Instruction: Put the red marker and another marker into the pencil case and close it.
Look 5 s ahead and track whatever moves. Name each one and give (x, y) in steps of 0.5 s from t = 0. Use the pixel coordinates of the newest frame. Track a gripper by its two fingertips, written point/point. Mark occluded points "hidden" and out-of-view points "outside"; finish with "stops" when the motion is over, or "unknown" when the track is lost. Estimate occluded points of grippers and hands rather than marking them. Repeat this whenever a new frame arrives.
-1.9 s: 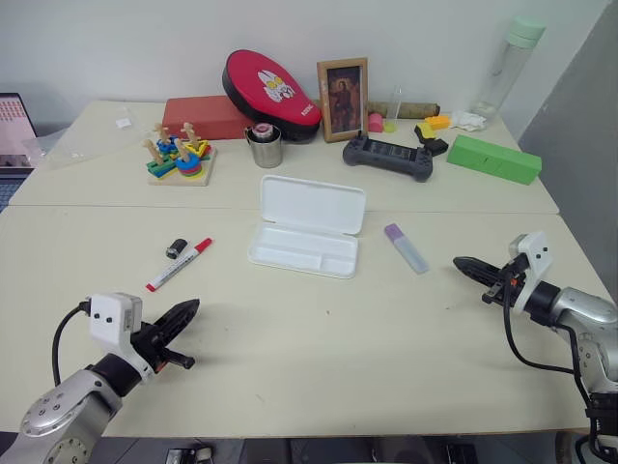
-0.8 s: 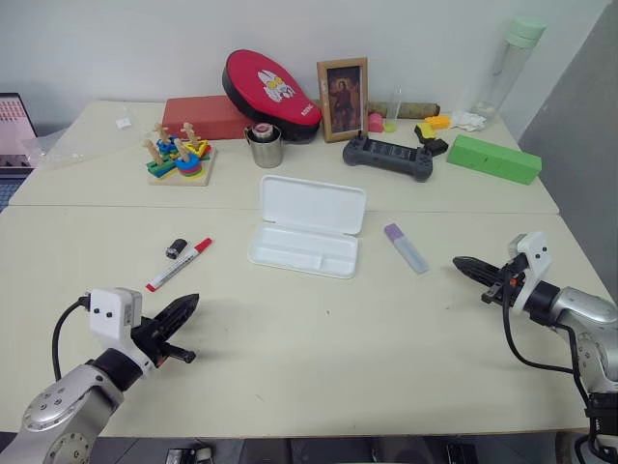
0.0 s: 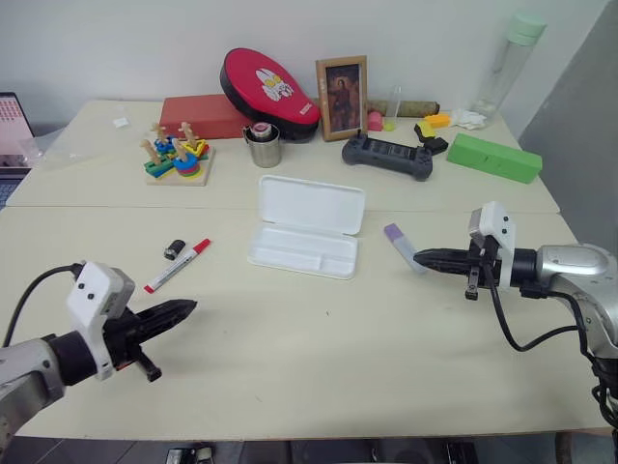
white plastic pencil case: (306, 227) (306, 227) (306, 227) (307, 231) (311, 242) (314, 252) (319, 267) (314, 279) (309, 283) stops
left gripper: (195, 301)/(197, 304) (185, 293)/(187, 296) (186, 291)/(188, 294) (190, 289)/(192, 292) (195, 288)/(196, 291) (199, 287)/(201, 290) (203, 284)/(205, 287) (204, 284)/(205, 287) (202, 284)/(204, 287) (192, 281)/(194, 283) (158, 278)/(160, 281)
right gripper: (414, 255)/(413, 258) (363, 276)/(364, 297) (349, 267)/(349, 293) (344, 270)/(344, 295) (352, 283)/(352, 302) (360, 296)/(361, 308) (366, 309)/(367, 318) (361, 315)/(366, 331) (355, 293)/(366, 332) (347, 254)/(356, 308) (342, 235)/(349, 291)

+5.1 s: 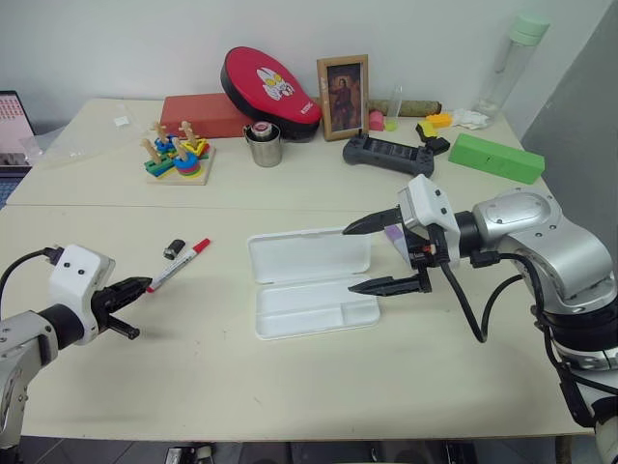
red and white marker: (178, 265) (178, 265) (178, 265) (178, 265) (177, 265) (178, 259) (198, 230) (308, 223) (310, 286) (320, 291) (316, 288)
left gripper: (151, 277)/(153, 280) (159, 272)/(162, 275) (153, 267)/(167, 273) (162, 262)/(179, 266) (172, 265)/(182, 268) (177, 262)/(183, 265) (195, 231)/(202, 237) (295, 226)/(303, 236) (298, 284)/(304, 296) (314, 287)/(319, 302) (310, 261)/(322, 307)
right gripper: (342, 233)/(348, 288) (344, 236)/(349, 292) (346, 234)/(351, 291) (349, 229)/(353, 286) (351, 227)/(353, 284) (352, 229)/(355, 286) (359, 240)/(365, 297) (360, 247)/(368, 304) (364, 246)/(372, 303) (364, 245)/(371, 301) (367, 241)/(371, 295)

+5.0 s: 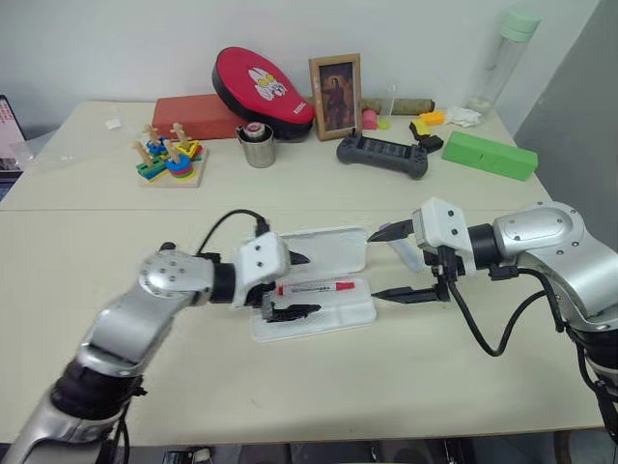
translucent marker with purple cap: (406, 248) (406, 248) (406, 248) (396, 252) (372, 267) (349, 282) (315, 296) (296, 312) (289, 319) stops
left gripper: (310, 261)/(322, 307) (263, 246)/(278, 300) (243, 242)/(261, 302) (242, 243)/(260, 300) (246, 233)/(264, 289) (250, 224)/(268, 278) (254, 214)/(270, 266) (253, 210)/(269, 261) (253, 211)/(267, 262) (247, 197)/(267, 245) (170, 208)/(203, 240)
right gripper: (367, 241)/(371, 295) (391, 225)/(380, 266) (406, 228)/(387, 252) (398, 239)/(385, 257) (371, 255)/(363, 275) (344, 270)/(342, 294) (310, 285)/(309, 307) (289, 303)/(291, 323) (281, 307)/(284, 329) (283, 271)/(286, 318) (292, 234)/(294, 291)

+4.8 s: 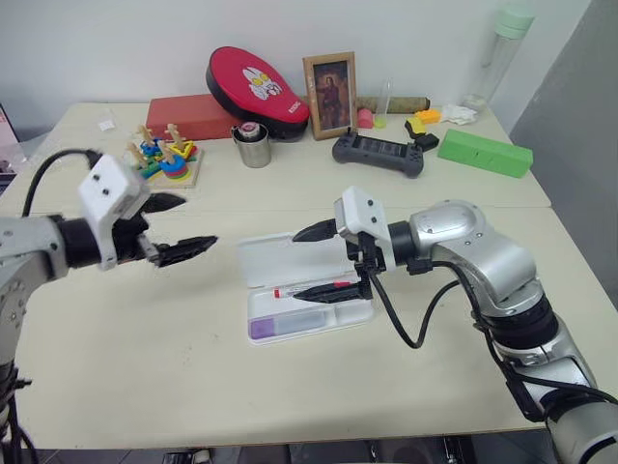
small black pencil sharpener: (166, 251) (166, 251) (166, 251) (164, 252) (166, 252) (196, 249) (260, 246) (319, 262) (347, 298) (357, 301) (356, 305)
left gripper: (187, 200)/(218, 238) (145, 219)/(181, 243) (141, 237)/(178, 251) (155, 248)/(180, 255) (162, 251)/(175, 255) (192, 247)/(202, 252) (255, 243)/(265, 252) (313, 257)/(321, 269) (341, 293)/(349, 304) (351, 295)/(359, 307) (348, 269)/(359, 294)
right gripper: (292, 240)/(293, 296) (293, 225)/(295, 283) (294, 219)/(297, 277) (295, 218)/(297, 276) (297, 217)/(299, 275) (311, 216)/(313, 272) (347, 214)/(347, 265) (376, 211)/(374, 259) (379, 209)/(376, 256) stops

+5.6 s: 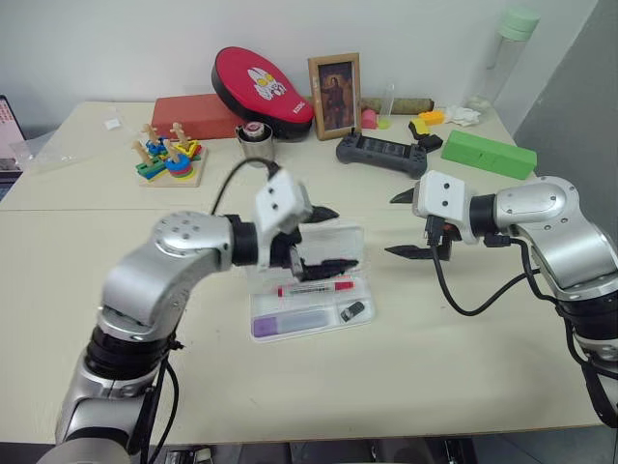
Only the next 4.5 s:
white plastic pencil case: (309, 283) (309, 283) (309, 283) (309, 283) (310, 286) (311, 290) (314, 296) (315, 305) stops
left gripper: (340, 215)/(359, 262) (233, 165)/(256, 189) (224, 198)/(231, 204) (254, 223)/(256, 226) (273, 233)/(275, 236) (288, 239)/(289, 243) (302, 258)/(304, 261) (312, 294)/(314, 298) (317, 300)/(319, 303) (271, 281)/(273, 284)
right gripper: (389, 202)/(384, 249) (392, 201)/(387, 249) (389, 214)/(386, 262) (385, 230)/(385, 281) (390, 241)/(392, 292) (398, 250)/(400, 301) (403, 258)/(407, 307) (407, 261)/(411, 311) (406, 261)/(410, 311) (407, 258)/(398, 300)

